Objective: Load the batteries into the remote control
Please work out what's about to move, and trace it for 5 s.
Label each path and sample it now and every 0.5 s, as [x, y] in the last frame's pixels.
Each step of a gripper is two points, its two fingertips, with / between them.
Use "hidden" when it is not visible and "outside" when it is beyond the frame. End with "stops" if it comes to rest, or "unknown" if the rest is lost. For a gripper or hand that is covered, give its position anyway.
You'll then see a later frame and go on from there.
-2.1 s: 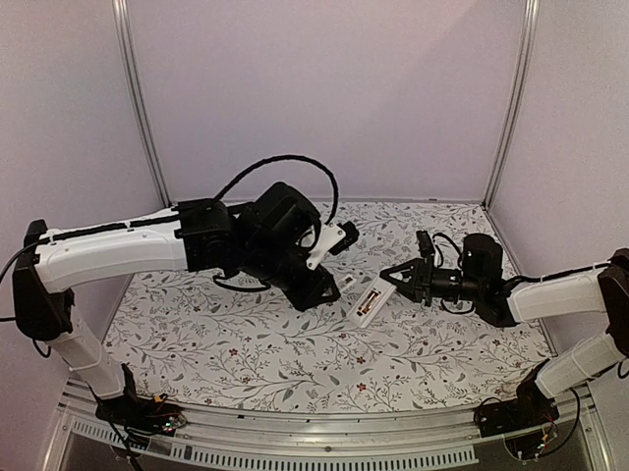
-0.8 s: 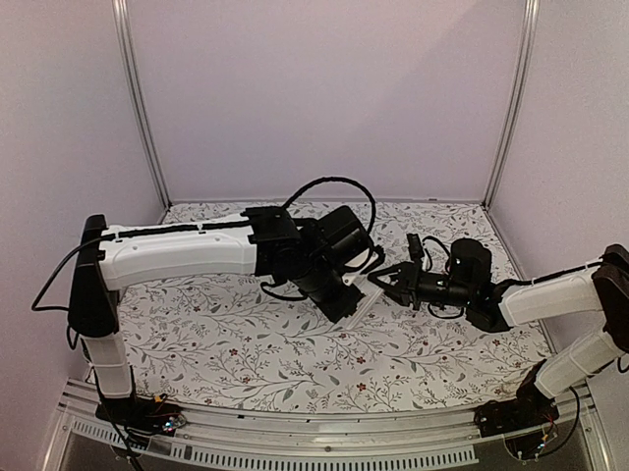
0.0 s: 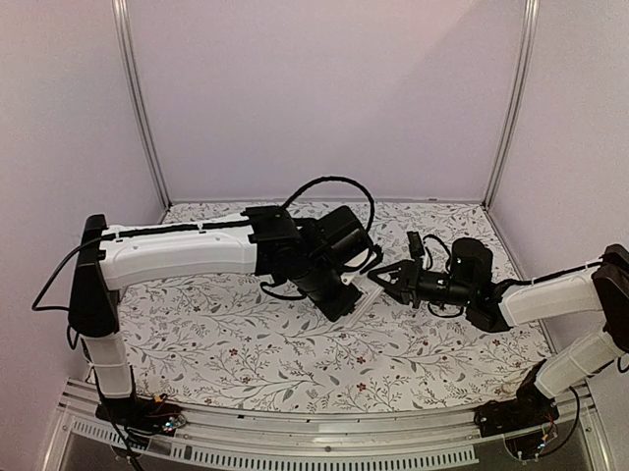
white remote control: [361, 302] [360, 299] [358, 296] [358, 295] [357, 295] [364, 299] [373, 305] [361, 321] [345, 333] [346, 336] [356, 338]
white battery cover: [362, 294] [361, 292] [360, 289] [359, 289] [345, 313] [309, 368] [299, 376] stops
robot's left gripper: [342, 301]/[348, 308] [342, 299]/[349, 306] [342, 296]/[349, 303] [341, 296]/[349, 303] [339, 295]/[350, 306] [330, 293]/[347, 311] [283, 327]/[303, 346] [291, 329]/[314, 346] [284, 316]/[310, 330] stops
robot's right gripper: [370, 275]/[371, 279] [369, 272]/[371, 276] [369, 269]/[370, 274] [368, 268]/[369, 272] [368, 268]/[368, 273] [375, 265]/[376, 269] [384, 281]/[386, 285] [371, 295]/[373, 299] [346, 306]/[350, 311] [346, 310]/[354, 318] [360, 316]/[377, 321]

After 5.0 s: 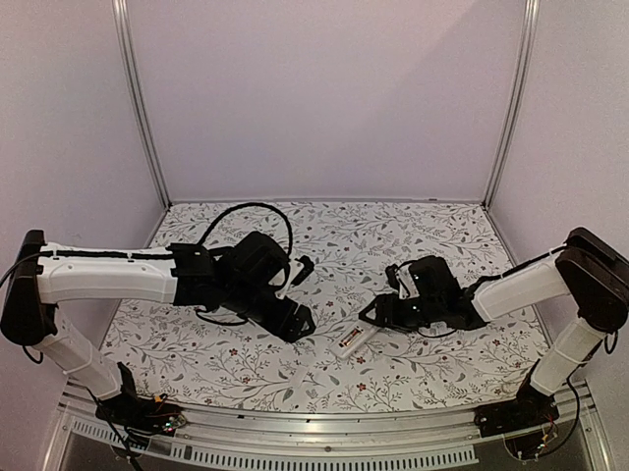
white battery cover: [299, 376] [299, 376] [299, 376] [299, 376] [299, 375] [300, 374] [302, 374] [307, 356] [319, 317] [327, 291] [335, 265]
robot's left gripper: [286, 314]/[313, 329] [287, 336]/[300, 352] [302, 358]/[301, 368] [306, 366]/[305, 373] [305, 364]/[303, 371] [307, 355]/[305, 363] [306, 359]/[304, 365] [307, 350]/[307, 350] [324, 258]/[324, 259] [326, 249]/[326, 249] [329, 247]/[329, 248]
robot's right gripper: [360, 316]/[377, 321] [372, 312]/[393, 313] [389, 293]/[406, 297] [395, 290]/[410, 294] [394, 291]/[410, 295] [394, 292]/[409, 296] [394, 292]/[409, 296] [393, 293]/[407, 297] [375, 267]/[384, 268] [353, 264]/[361, 264] [343, 268]/[347, 268]

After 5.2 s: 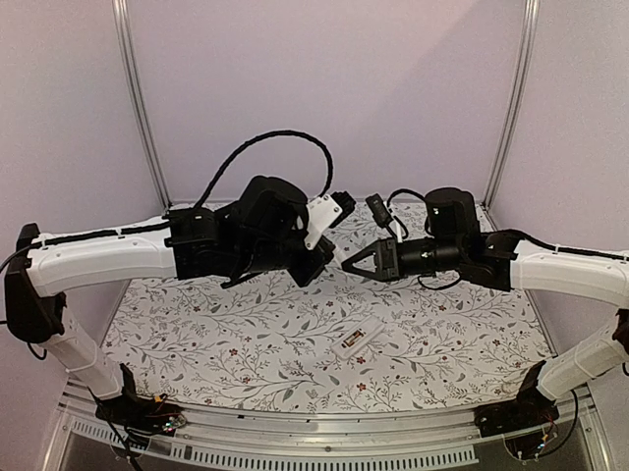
white battery cover: [338, 256] [356, 258] [373, 260] [339, 332] [302, 352] [294, 356] [294, 356] [294, 356] [294, 356] [295, 354] [303, 348]
robot's left gripper: [331, 248]/[332, 248] [317, 234]/[346, 268] [267, 210]/[292, 232] [290, 271]/[303, 281] [268, 311]/[289, 331] [277, 333]/[283, 359] [287, 348]/[288, 367] [292, 350]/[293, 363] [292, 348]/[292, 363] [287, 355]/[287, 364] [296, 343]/[298, 352]
robot's right gripper: [343, 267]/[344, 267] [350, 270]/[350, 269] [380, 268]/[381, 265] [370, 311]/[374, 299] [379, 337]/[392, 310] [396, 297]/[417, 287] [381, 302]/[401, 302] [373, 303]/[391, 305] [372, 305]/[389, 308] [371, 311]/[385, 314] [369, 317]/[381, 320]

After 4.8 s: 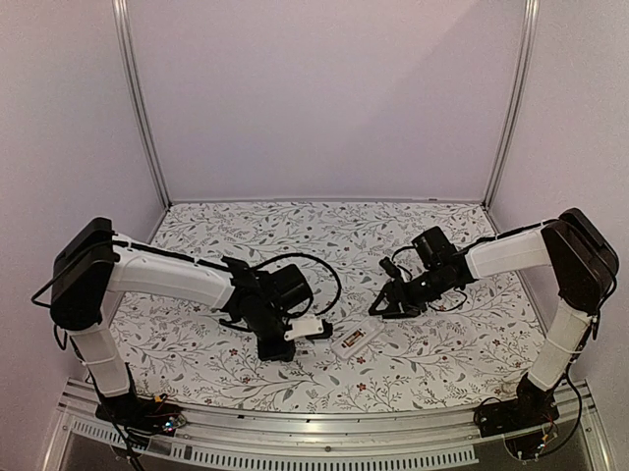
white remote control: [358, 338] [353, 338] [348, 338] stops
white battery cover: [296, 352] [310, 344] [325, 336] [336, 330] [339, 330] [342, 333] stops
robot's left gripper: [288, 351]/[290, 360] [308, 332]/[310, 340] [322, 334]/[326, 342] [324, 332]/[326, 340] [326, 332]/[328, 341] [328, 333]/[330, 342] [332, 334]/[333, 342] [330, 336]/[331, 345] [331, 335]/[333, 344] [331, 334]/[334, 348] [330, 336]/[331, 340]
robot's right gripper: [371, 312]/[384, 315] [369, 320]/[380, 323] [366, 331]/[377, 334] [370, 324]/[380, 329] [377, 318]/[387, 323] stops

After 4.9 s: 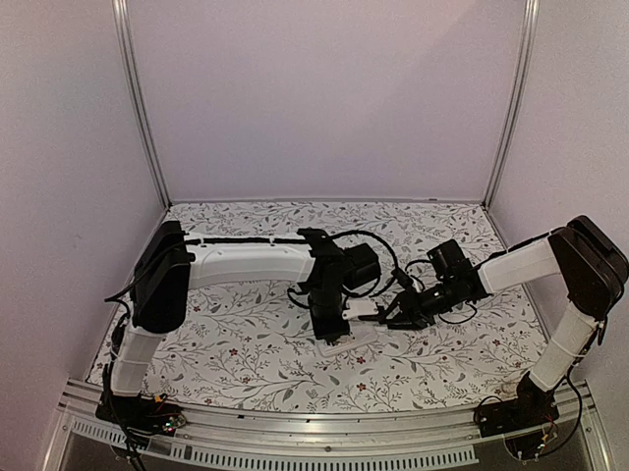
white battery cover: [345, 331] [347, 327] [349, 323] [352, 323] [353, 322] [352, 318] [350, 317] [343, 326] [346, 325] [349, 332] [344, 311]
robot's left gripper: [331, 336]/[332, 341] [330, 329]/[330, 329] [339, 317]/[339, 317] [344, 319]/[344, 319] [342, 308]/[348, 324] [320, 276]/[329, 290] [327, 314]/[322, 311] [338, 325]/[329, 322] [342, 333]/[335, 329] [342, 343]/[337, 340] [341, 342]/[337, 341]
robot's right gripper: [381, 320]/[389, 325] [385, 305]/[391, 308] [367, 313]/[370, 315] [362, 315]/[363, 315] [362, 316]/[362, 316] [363, 307]/[363, 307] [364, 308]/[364, 307] [356, 320]/[356, 319] [355, 319]/[355, 319] [355, 326]/[355, 326] [358, 338]/[353, 310]

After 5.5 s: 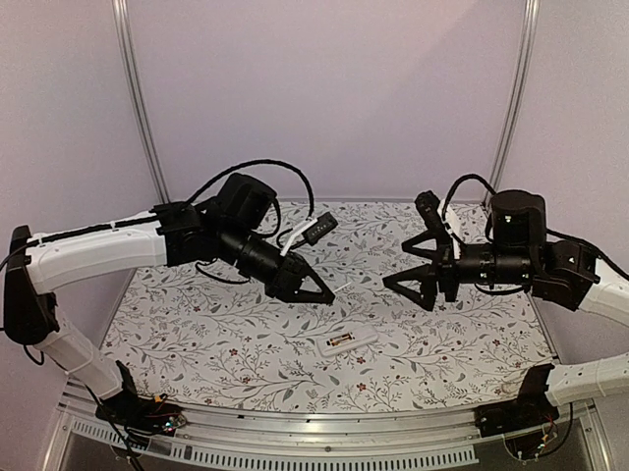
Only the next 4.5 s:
white battery cover: [340, 289] [321, 310] [337, 330] [342, 334] [344, 337] stops
robot's left gripper: [329, 297]/[332, 300] [312, 316]/[316, 324] [330, 322]/[331, 331] [331, 330]/[332, 339] [333, 332]/[334, 340] [334, 332]/[336, 340] [335, 332]/[336, 341] [335, 333]/[337, 342] stops
robot's right gripper: [384, 282]/[402, 248] [387, 281]/[410, 281] [380, 300]/[402, 308] [380, 300]/[399, 309] [378, 306]/[395, 317] [377, 308]/[393, 320] stops

